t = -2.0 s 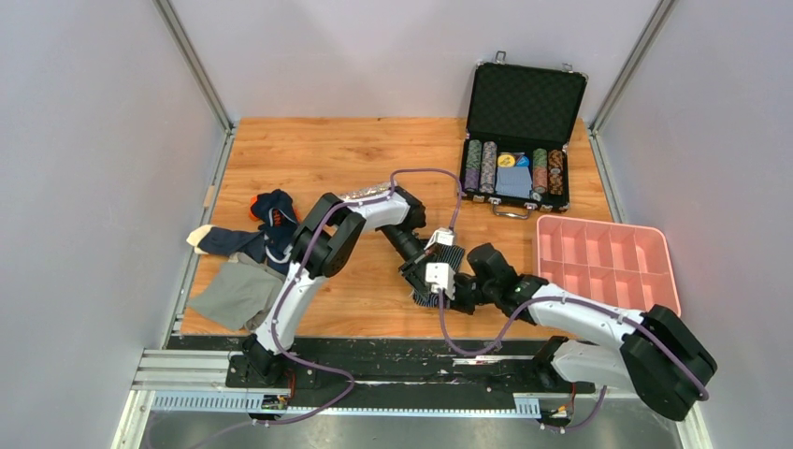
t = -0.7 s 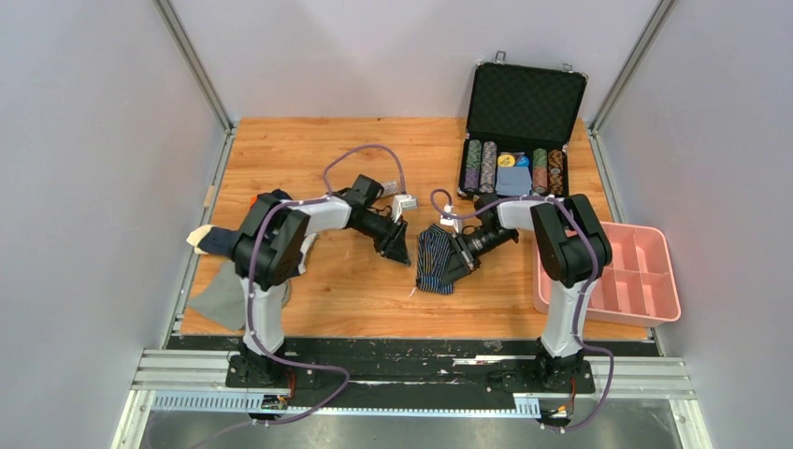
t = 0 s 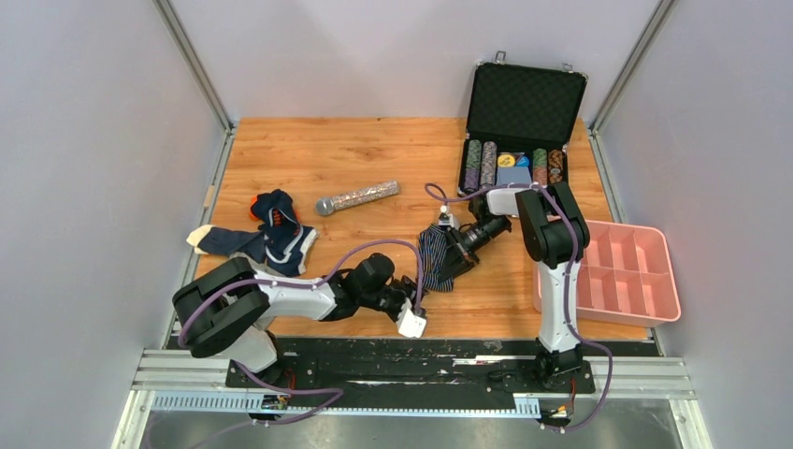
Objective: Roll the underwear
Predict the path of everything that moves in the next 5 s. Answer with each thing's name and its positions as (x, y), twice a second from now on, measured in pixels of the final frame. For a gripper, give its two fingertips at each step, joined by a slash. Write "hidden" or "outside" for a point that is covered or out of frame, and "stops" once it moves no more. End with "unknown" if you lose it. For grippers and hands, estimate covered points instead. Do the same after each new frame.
dark striped underwear: (435, 259) (436, 258) (442, 254) (448, 245) (444, 258) (440, 272) (437, 281) (434, 277) (431, 273) (432, 270) (437, 268)
robot's left gripper: (428, 292)/(421, 309) (432, 275)/(426, 289) (435, 273)/(432, 277) (438, 273)/(434, 277) (432, 292)/(429, 294) (432, 299)/(430, 300) (435, 300)/(433, 301) (436, 298)/(435, 299) (428, 289)/(428, 289) (380, 206)/(400, 216) (381, 189)/(398, 212)
robot's right gripper: (442, 280)/(443, 281) (442, 280)/(444, 280) (442, 275)/(446, 278) (502, 198)/(521, 192) (476, 296)/(488, 261) (449, 326)/(446, 299) (440, 311)/(441, 286) (439, 309)/(439, 292) (434, 295)/(433, 284) (431, 285)/(431, 279) (439, 281)/(440, 278)

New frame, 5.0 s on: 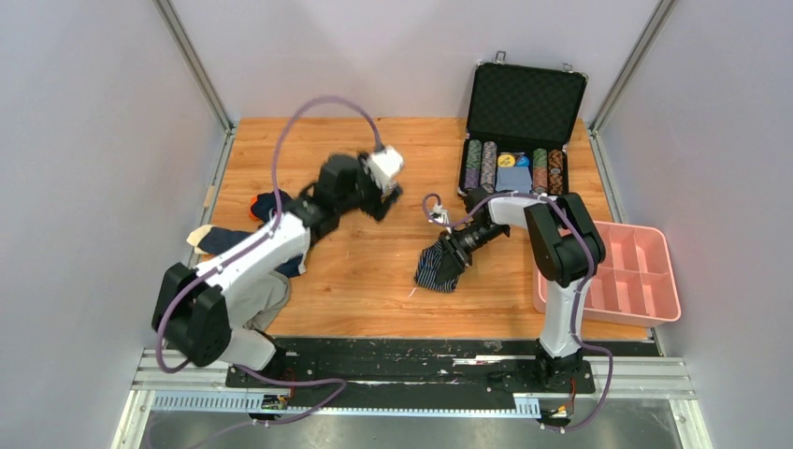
dark striped underwear: (436, 268) (447, 267) (449, 268) (451, 270) (452, 280) (445, 299) (435, 313) (430, 324) stops
robot's left gripper: (378, 181)/(397, 202) (433, 263)/(428, 286) (443, 275)/(435, 291) (447, 271)/(446, 272) (447, 286)/(447, 286) (441, 302)/(441, 302) (422, 319)/(422, 319) (430, 324)/(430, 324) (430, 314)/(430, 314) stops
robot's right gripper: (438, 282)/(439, 279) (445, 276)/(446, 277) (447, 275)/(449, 277) (452, 271)/(453, 274) (486, 174)/(493, 160) (515, 224)/(543, 192) (504, 291)/(515, 263) (490, 318)/(489, 299) (461, 344)/(454, 319) (440, 331)/(437, 303) (434, 327)/(432, 305)

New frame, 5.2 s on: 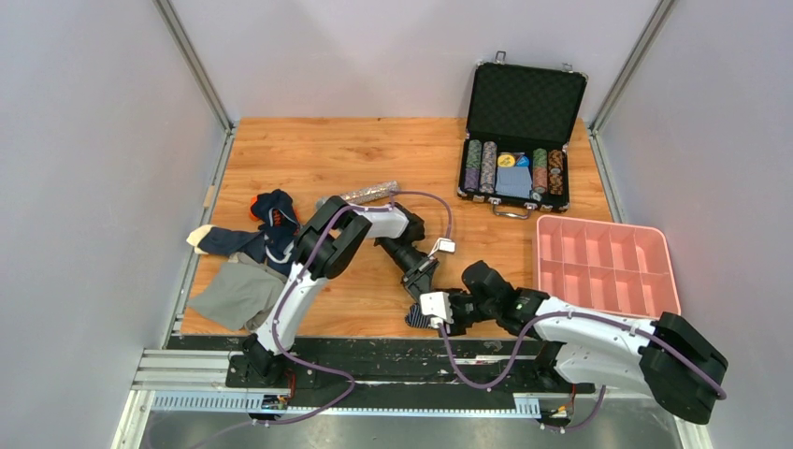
dark striped underwear: (429, 318) (422, 312) (415, 298) (416, 286) (424, 280) (431, 274) (439, 270) (445, 270) (449, 269) (450, 274) (442, 286)
robot's left gripper: (430, 311)/(430, 311) (425, 308)/(425, 308) (389, 232)/(394, 236) (394, 269)/(398, 287) (415, 277)/(414, 296) (417, 272)/(416, 290) (425, 272)/(423, 287) (436, 271)/(431, 284) (449, 271)/(443, 283) (451, 273)/(446, 283) (449, 290)/(446, 295)
robot's right gripper: (434, 327)/(431, 307) (428, 317)/(427, 311) (419, 300)/(417, 292) (422, 287)/(421, 282) (421, 286)/(421, 282) (421, 285)/(422, 282) (429, 281)/(429, 278) (441, 258)/(449, 248) (500, 202)/(523, 172) (469, 311)/(469, 279) (458, 294)/(454, 265)

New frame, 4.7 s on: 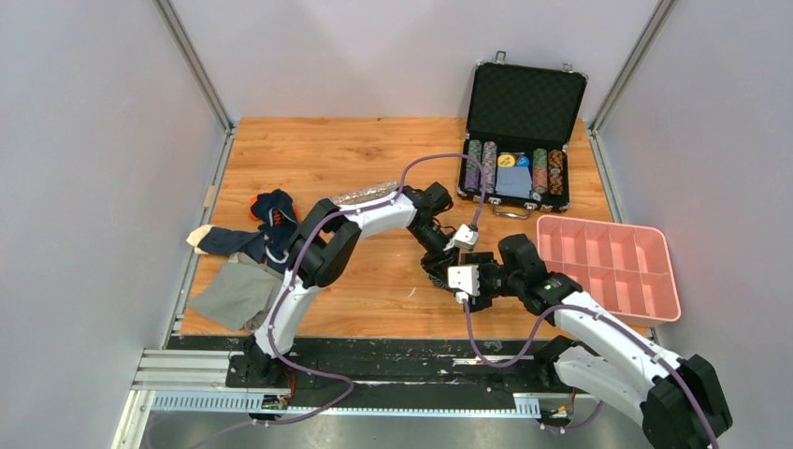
dark striped underwear: (449, 278) (436, 294) (436, 294) (433, 291) (429, 288) (425, 284) (478, 266) (533, 247) (550, 241) stops
robot's left gripper: (453, 283)/(448, 291) (441, 296)/(440, 297) (433, 298)/(434, 296) (433, 295)/(435, 293) (433, 289)/(435, 286) (425, 281)/(429, 274) (382, 199)/(392, 201) (382, 194)/(393, 196) (381, 200)/(393, 201) (377, 201)/(389, 203) (373, 200)/(386, 204)
robot's right gripper: (460, 294)/(459, 265) (459, 300)/(453, 270) (457, 314)/(448, 281) (441, 313)/(436, 284) (437, 297)/(435, 279) (433, 284)/(433, 278) (455, 250)/(457, 243) (543, 238)/(551, 237) (547, 238)/(555, 240) (546, 239)/(553, 240) (540, 248)/(547, 249)

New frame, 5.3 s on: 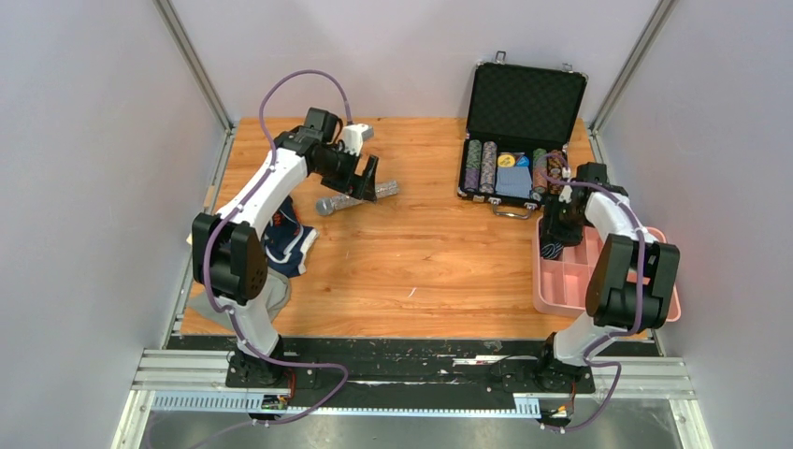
navy underwear with orange trim: (274, 213) (274, 213) (274, 213) (277, 210) (293, 190) (309, 171) (367, 205) (397, 219) (402, 216) stops
robot's left gripper: (351, 191)/(375, 200) (331, 173)/(361, 180) (295, 189)/(322, 201) (272, 195)/(295, 202) (284, 208)/(284, 208) (280, 154)/(280, 154) (355, 173)/(355, 173) (390, 203)/(404, 203) (363, 182)/(374, 190) (397, 213)/(391, 232) (395, 225)/(383, 241)
robot's right gripper: (538, 241)/(553, 245) (540, 216)/(566, 222) (500, 180)/(521, 173) (467, 194)/(485, 184) (468, 198)/(486, 189) (460, 199)/(478, 187) (442, 200)/(457, 180) (446, 213)/(460, 196) (438, 235)/(452, 228) (451, 225)/(467, 222) (457, 223)/(474, 221)

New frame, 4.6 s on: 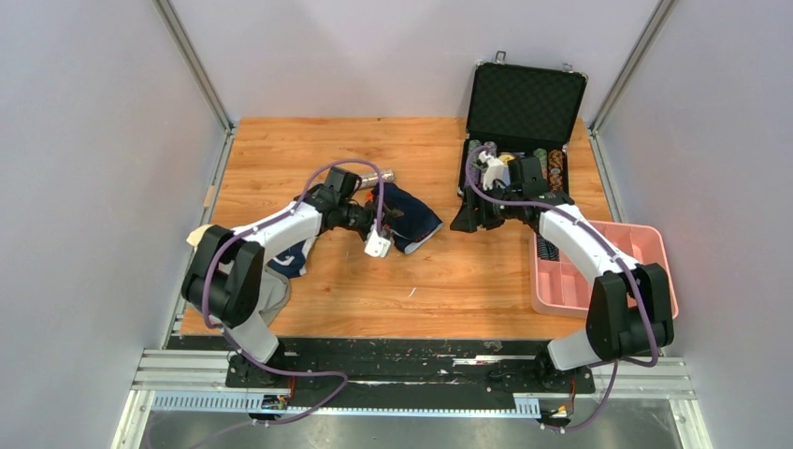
navy underwear with orange trim: (405, 217) (405, 217) (405, 217) (405, 217) (406, 217) (408, 218) (401, 199) (399, 193) (398, 207) stops
robot's left gripper: (402, 216)/(394, 233) (390, 227)/(378, 243) (398, 219)/(388, 234) (402, 211)/(394, 225) (408, 227)/(406, 231) (406, 211)/(406, 211) (406, 156)/(406, 156) (405, 129)/(405, 129) (402, 160)/(402, 160) (371, 172)/(371, 172) (372, 171)/(372, 171)
robot's right gripper: (451, 226)/(467, 222) (458, 222)/(475, 220) (459, 222)/(476, 221) (460, 222)/(477, 221) (463, 224)/(481, 224) (461, 225)/(478, 223) (443, 227)/(462, 219) (444, 226)/(459, 205) (438, 241)/(449, 221) (431, 239)/(449, 231) (451, 203)/(465, 205)

